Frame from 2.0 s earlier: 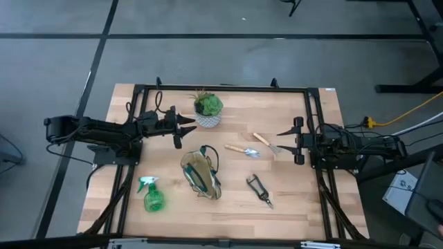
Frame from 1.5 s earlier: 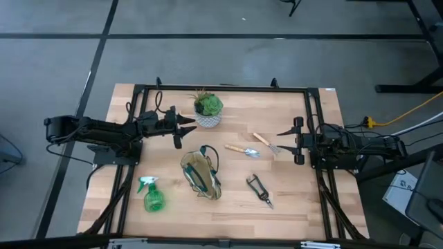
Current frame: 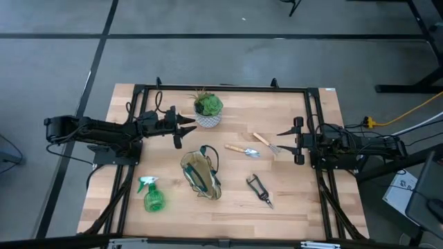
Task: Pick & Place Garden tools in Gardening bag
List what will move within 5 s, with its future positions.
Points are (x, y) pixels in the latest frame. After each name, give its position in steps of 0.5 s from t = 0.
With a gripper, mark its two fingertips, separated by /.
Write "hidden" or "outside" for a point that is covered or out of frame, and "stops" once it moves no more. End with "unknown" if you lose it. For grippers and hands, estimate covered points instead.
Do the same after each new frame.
robot's right gripper: (277, 146)/(276, 136) (277, 146)/(276, 136) (277, 146)/(276, 136) (276, 144)/(277, 134) (277, 144)/(276, 134) (276, 144)/(276, 134) (271, 144)/(271, 134) (265, 145)/(266, 136) (259, 151)/(260, 142) (250, 155)/(250, 145) (243, 149)/(243, 140)

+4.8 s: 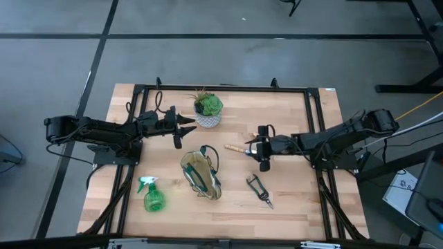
small trowel with wooden handle: (243, 150) (243, 150) (243, 150) (243, 150) (243, 150) (243, 150) (242, 151) (235, 146) (226, 142) (219, 149) (207, 154)
robot's right gripper: (246, 153)/(245, 143) (242, 147)/(244, 137) (240, 147)/(241, 138) (235, 150)/(236, 142) (236, 153)/(237, 145) (237, 156)/(239, 147) (237, 154)/(238, 152) (228, 148)/(229, 145) (218, 134)/(219, 131) (212, 146)/(212, 143) (198, 156)/(198, 152)

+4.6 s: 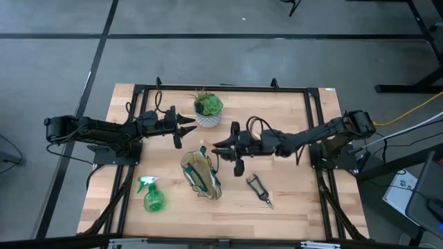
small trowel with wooden handle: (217, 151) (204, 155) (193, 160) (190, 163) (190, 164) (190, 165) (192, 166) (195, 168) (195, 169) stops
robot's right gripper: (212, 150)/(212, 147) (193, 157)/(193, 154) (189, 161)/(189, 158) (185, 164)/(185, 161) (185, 167)/(185, 164) (185, 164)/(186, 161) (185, 163)/(186, 155) (191, 161)/(192, 154) (204, 161)/(206, 155) (208, 161)/(210, 155) (210, 156)/(212, 153)

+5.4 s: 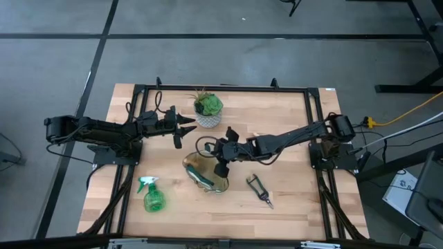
small trowel with wooden handle: (201, 169) (213, 154) (220, 146) (227, 138) (233, 132) (232, 131) (232, 130) (232, 129) (234, 127) stops
beige and green gardening bag: (206, 169) (217, 154) (223, 148) (230, 142) (235, 138) (235, 137) (235, 137) (235, 137) (236, 134) stops
robot's right gripper: (212, 152)/(212, 152) (222, 137)/(222, 137) (235, 128)/(235, 128) (244, 126)/(244, 126) (244, 126)/(246, 124) (241, 129)/(244, 125) (259, 147)/(262, 143) (274, 149)/(276, 145) (283, 151)/(285, 147) (277, 148)/(280, 144) (280, 141)/(283, 137)

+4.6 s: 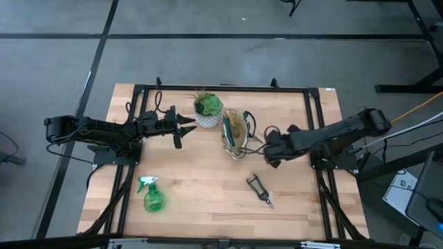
robot's right gripper: (277, 146)/(280, 142) (278, 142)/(280, 138) (274, 141)/(276, 138) (273, 141)/(275, 137) (271, 142)/(273, 138) (269, 142)/(274, 135) (268, 145)/(273, 140) (267, 145)/(272, 140) (267, 146)/(271, 140) (267, 141)/(269, 139) (265, 134)/(266, 133)

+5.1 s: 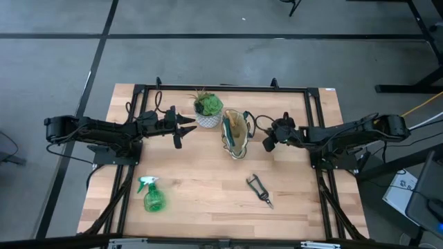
small rake with wooden handle: (267, 133) (268, 116) (268, 103) (259, 118) (255, 128) (246, 136) (238, 130) (235, 121) (234, 119) (234, 122) (235, 124)
robot's right gripper: (266, 131)/(267, 130) (267, 116)/(269, 114) (267, 103)/(269, 102) (257, 118)/(258, 116) (254, 129)/(254, 126) (245, 138)/(245, 136) (234, 131)/(235, 128) (233, 121)/(234, 119) (233, 119)/(235, 116) (233, 121)/(236, 115) (231, 127)/(235, 120)

